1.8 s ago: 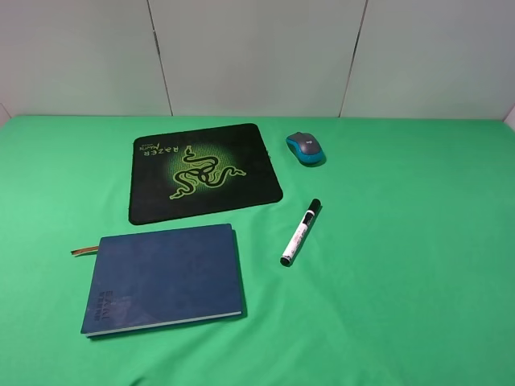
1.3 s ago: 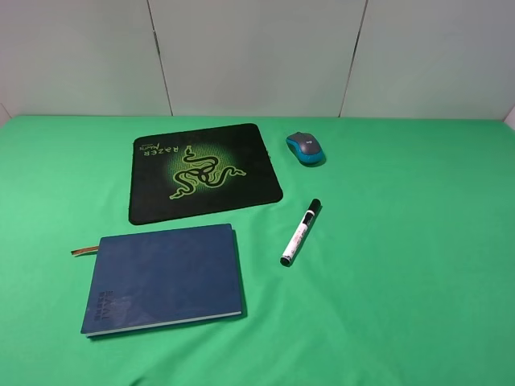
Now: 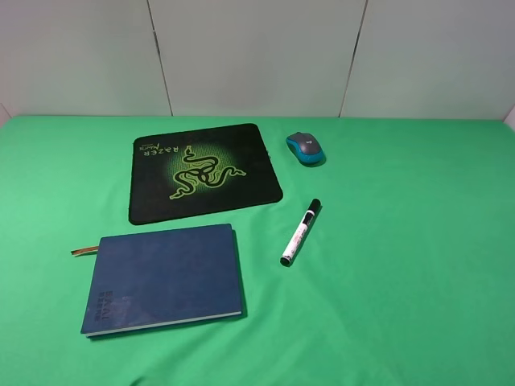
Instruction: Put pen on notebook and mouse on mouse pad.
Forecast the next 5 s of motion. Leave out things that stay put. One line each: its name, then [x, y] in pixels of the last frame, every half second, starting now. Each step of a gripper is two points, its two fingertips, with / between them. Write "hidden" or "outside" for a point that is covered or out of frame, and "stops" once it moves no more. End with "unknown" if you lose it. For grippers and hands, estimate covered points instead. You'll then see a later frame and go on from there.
gray and teal computer mouse: [305, 148] [305, 148] [305, 148] [305, 148] [305, 148] [305, 148] [305, 148] [305, 148] [306, 147] [307, 144] [308, 113]
black robot gripper: outside outside [450, 85]/[512, 68] [393, 103]/[450, 85] [339, 123]/[388, 105] [298, 139]/[340, 122] [290, 148]/[329, 131] [292, 153]/[326, 137] [295, 157]/[323, 142] [298, 155]/[320, 142] [298, 122]/[321, 110]

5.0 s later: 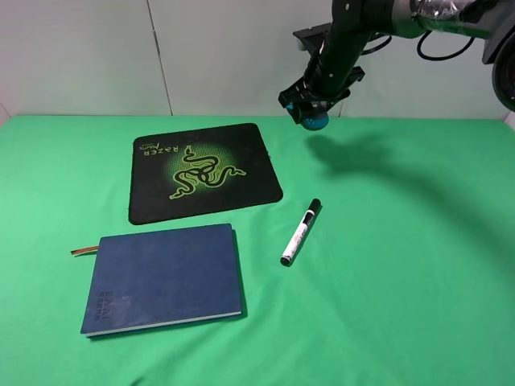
gray and teal computer mouse: [308, 113] [246, 125] [220, 151] [217, 165] [217, 169] stops
black robot gripper: [298, 122]/[321, 110] [235, 135]/[258, 123] [209, 161]/[232, 148] [205, 176]/[229, 162] [200, 181]/[238, 162] [199, 170]/[244, 147] [209, 157]/[258, 135] [225, 163]/[281, 144] [244, 198]/[308, 187] [262, 212]/[328, 218] [278, 212]/[338, 226]

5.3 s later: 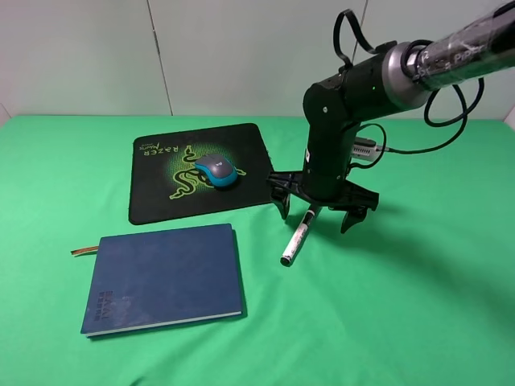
white marker pen with black cap: [301, 232] [303, 233] [310, 236] [318, 234] [311, 212] [276, 215] [221, 243] [187, 263] [180, 273] [174, 274] [159, 278]
black robot gripper: [285, 220]/[343, 232] [293, 223]/[339, 231] [307, 227]/[329, 231] [314, 224]/[326, 225] [305, 203]/[318, 203] [267, 205]/[281, 203] [211, 230]/[225, 228] [176, 250]/[190, 248] [170, 261]/[183, 259] [160, 264]/[193, 255] [143, 268]/[210, 249]

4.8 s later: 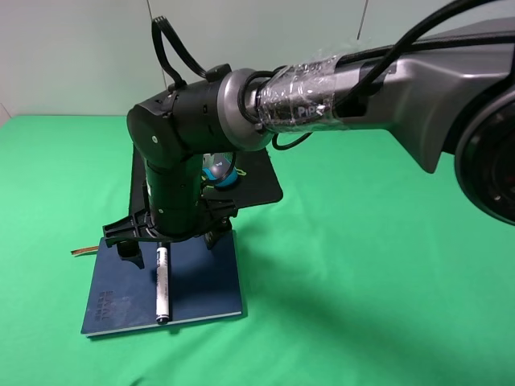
white marker pen with black cap: [163, 277] [152, 279] stops
black robot gripper: [142, 268]/[210, 249] [143, 269]/[211, 249] [138, 248]/[210, 225] [135, 236]/[220, 205] [183, 275]/[209, 229] [299, 362]/[257, 280] [421, 381]/[407, 269] [458, 334]/[479, 236] outside outside outside

